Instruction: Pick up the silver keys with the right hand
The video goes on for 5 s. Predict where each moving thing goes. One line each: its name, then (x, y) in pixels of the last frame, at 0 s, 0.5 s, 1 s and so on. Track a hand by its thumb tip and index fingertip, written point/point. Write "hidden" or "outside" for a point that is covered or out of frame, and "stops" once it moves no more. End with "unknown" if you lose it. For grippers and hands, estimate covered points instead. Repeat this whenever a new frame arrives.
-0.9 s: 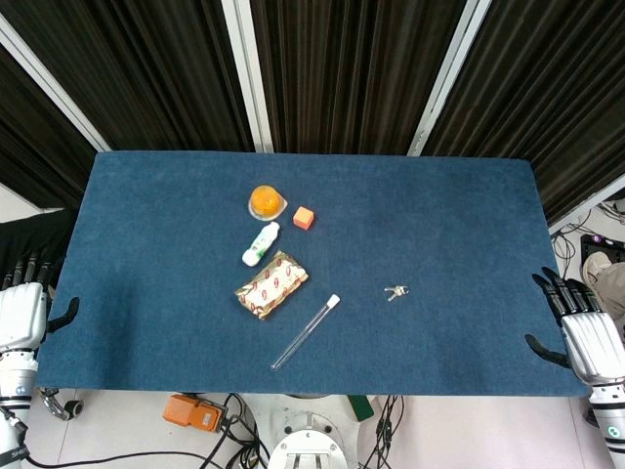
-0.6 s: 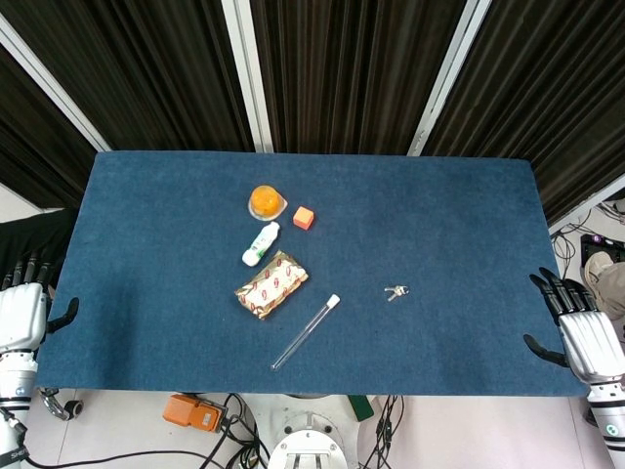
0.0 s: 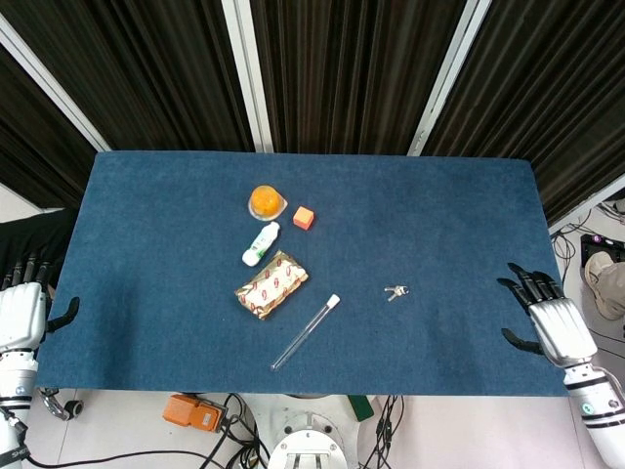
silver keys: (396, 292) (396, 292) (396, 292) (396, 292) (396, 292) (396, 292) (396, 292) (396, 292) (394, 291) (392, 283) (381, 255)
left robot hand: (76, 299)/(45, 263) (72, 298)/(41, 263) (71, 298)/(39, 263) (69, 298)/(37, 263) (68, 298)/(36, 263) (67, 298)/(34, 263) (65, 298)/(31, 264) stops
right robot hand: (503, 330)/(498, 280) (439, 304)/(426, 270) (419, 298)/(409, 275) (409, 296)/(402, 281) (407, 295)/(401, 284) (405, 293)/(403, 287) (404, 292)/(403, 287) (402, 291)/(401, 287) (400, 290)/(399, 285) (394, 281)/(393, 277) (380, 253)/(380, 249)

